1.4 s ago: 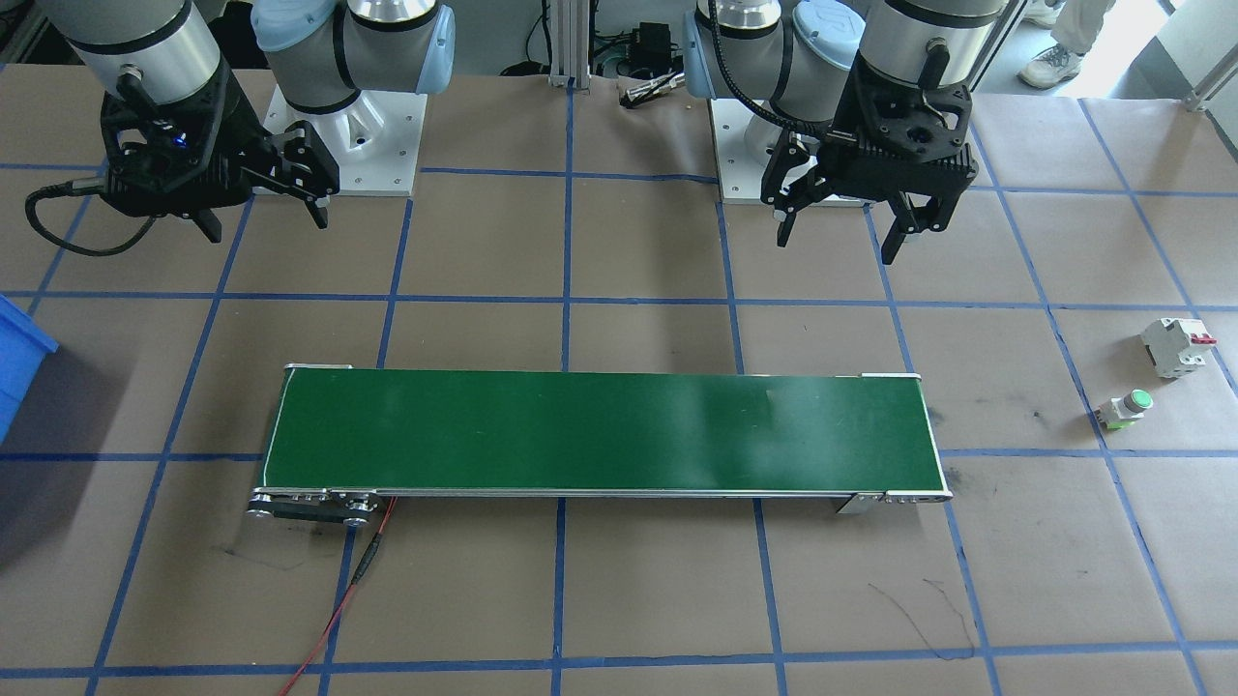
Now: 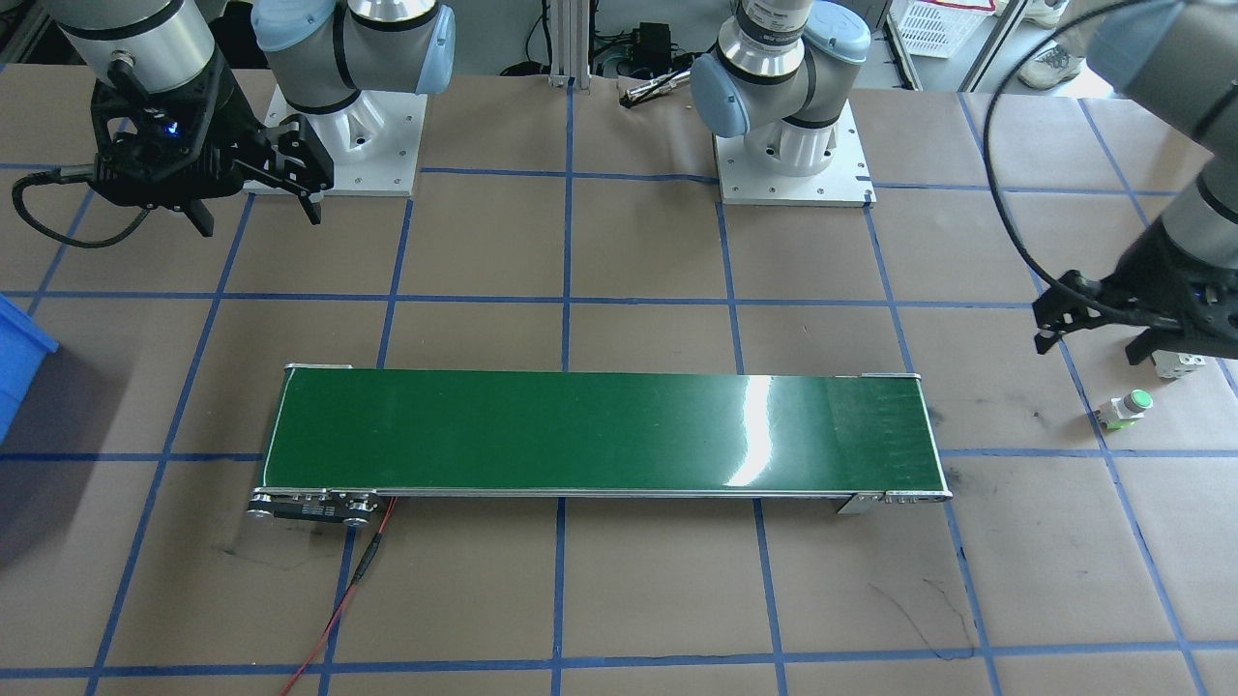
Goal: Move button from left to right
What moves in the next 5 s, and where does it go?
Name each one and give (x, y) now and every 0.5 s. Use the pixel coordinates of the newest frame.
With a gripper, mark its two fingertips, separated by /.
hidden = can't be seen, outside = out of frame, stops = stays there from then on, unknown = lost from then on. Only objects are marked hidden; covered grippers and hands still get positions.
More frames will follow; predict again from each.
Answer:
green-capped push button: (1126, 410) (1126, 410) (1126, 410) (1126, 410) (1126, 410) (1126, 410) (1126, 410) (1110, 411) (1064, 415) (1017, 418) (976, 423)
left gripper: (209, 236)/(317, 224) (209, 236)/(317, 224) (209, 236)/(317, 224) (209, 236)/(317, 224) (209, 236)/(317, 224) (209, 236)/(317, 224) (209, 236)/(317, 224) (209, 238)/(317, 226) (211, 243)/(318, 230) (212, 248)/(319, 234) (211, 262)/(318, 248)
right gripper: (1041, 352)/(1134, 363) (1066, 368)/(1154, 378) (1091, 383)/(1174, 393) (1107, 395)/(1185, 405) (1102, 397)/(1176, 409) (1097, 399)/(1168, 412) (1104, 404)/(1160, 414) (1091, 408)/(1138, 417) (1041, 410)/(1091, 419) (991, 411)/(1043, 422) (950, 415)/(1001, 426)

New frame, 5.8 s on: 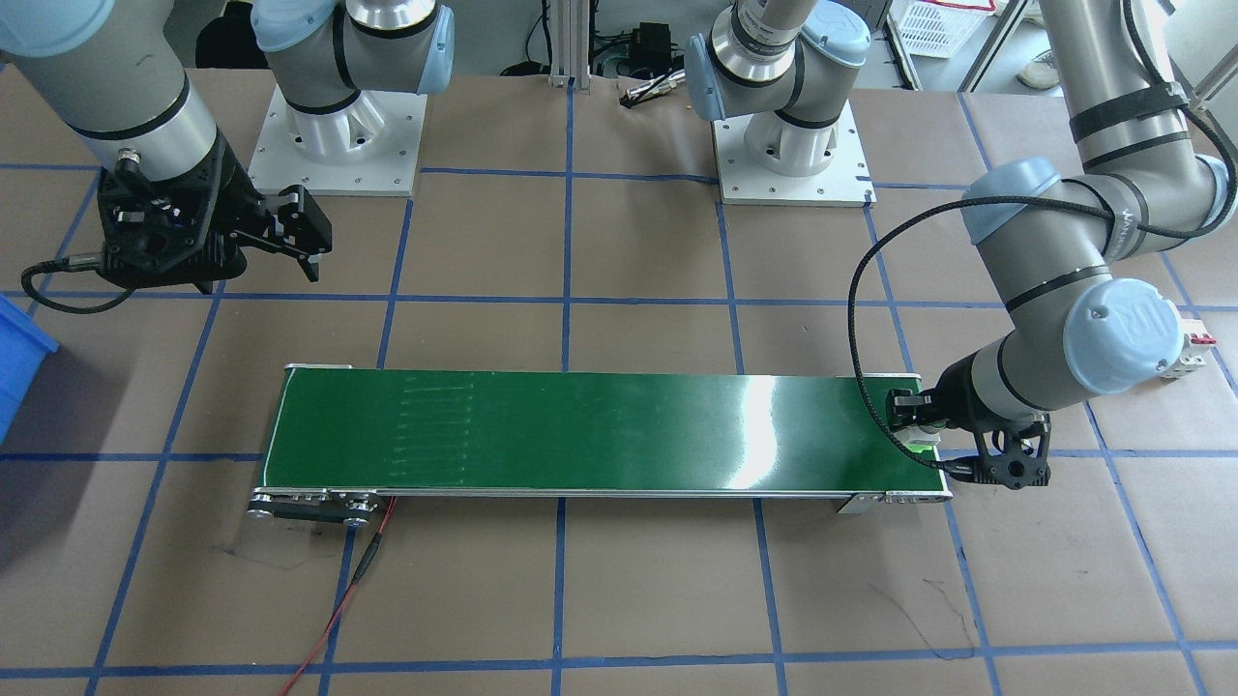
green-capped push button: (917, 431) (911, 431) (872, 431) (825, 430) (778, 429) (747, 429) (696, 428) (646, 428) (597, 427) (550, 426) (504, 426)
left gripper: (207, 294)/(313, 280) (207, 303)/(313, 291) (212, 326)/(317, 314) (218, 352)/(321, 340) (225, 378)/(325, 367) (237, 403)/(334, 391) (255, 411)/(350, 399) (273, 418)/(367, 407) (294, 425)/(385, 415) (319, 429)/(407, 422) (345, 433)/(429, 430)
right gripper: (894, 421)/(940, 433) (887, 423)/(935, 435) (876, 400)/(938, 409) (862, 370)/(942, 376) (849, 343)/(946, 344) (849, 348)/(946, 350) (844, 352)/(939, 354) (839, 355)/(933, 357) stops

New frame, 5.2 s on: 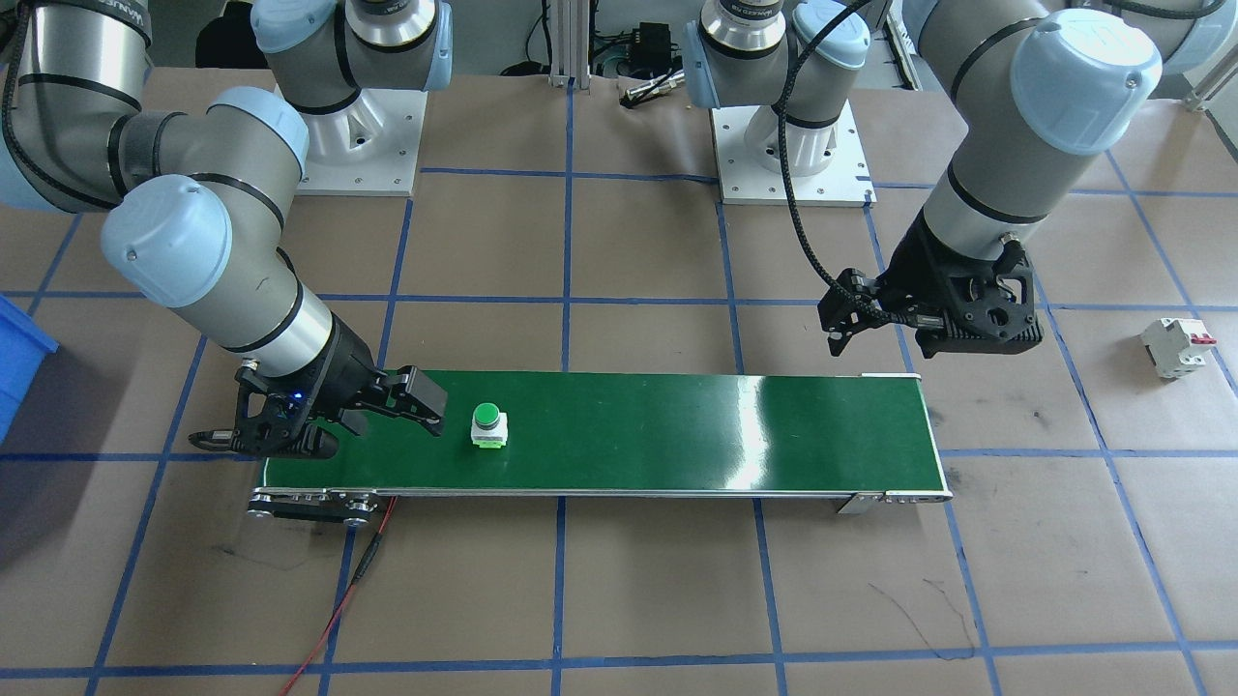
green-capped push button: (487, 425) (448, 427) (410, 426) (351, 430) (279, 437) hidden hidden hidden hidden hidden hidden
left gripper: (354, 435)/(437, 433) (371, 439)/(454, 435) (369, 439)/(437, 435) (327, 440)/(385, 435) (255, 443)/(306, 435) outside outside outside outside outside outside
right gripper: (834, 356)/(927, 358) (842, 356)/(935, 360) (853, 356)/(948, 357) (860, 353)/(956, 351) (862, 347)/(961, 342) (848, 338)/(951, 337) (846, 334)/(952, 334) (847, 331)/(954, 331) (847, 331)/(954, 331) (847, 332)/(954, 332) (836, 324)/(942, 326)

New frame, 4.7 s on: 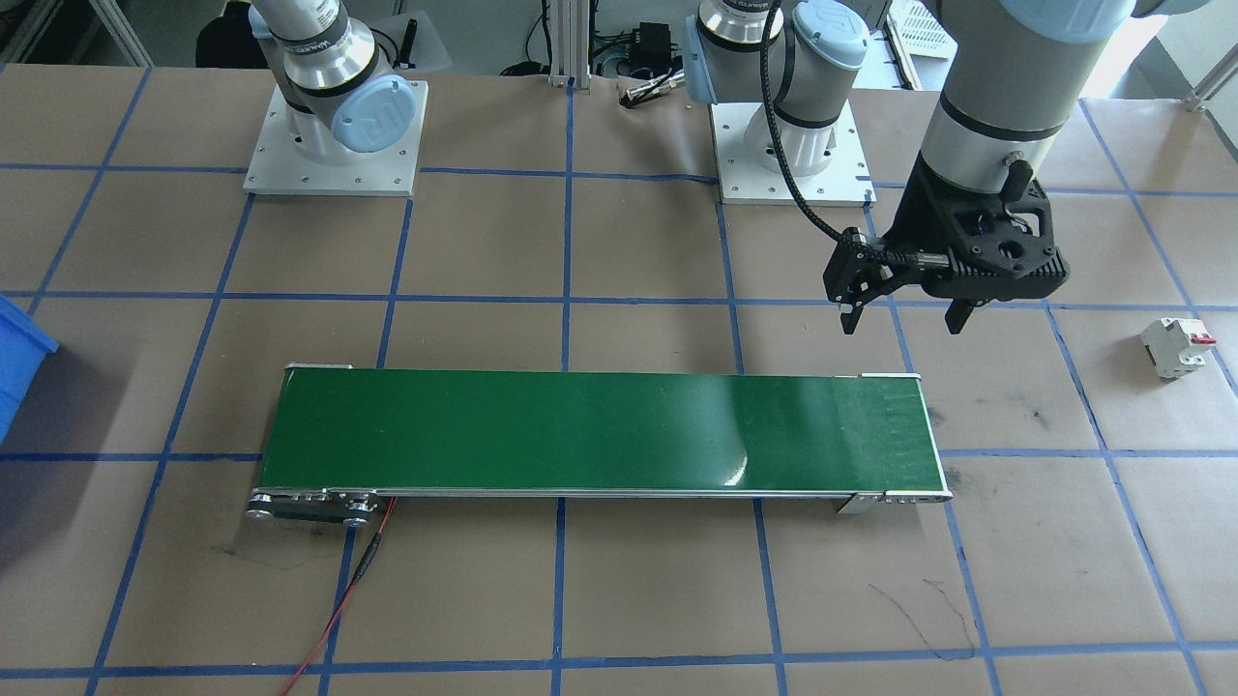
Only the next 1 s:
right gripper: (847, 333)/(954, 333) (829, 319)/(934, 322) (811, 305)/(915, 312)

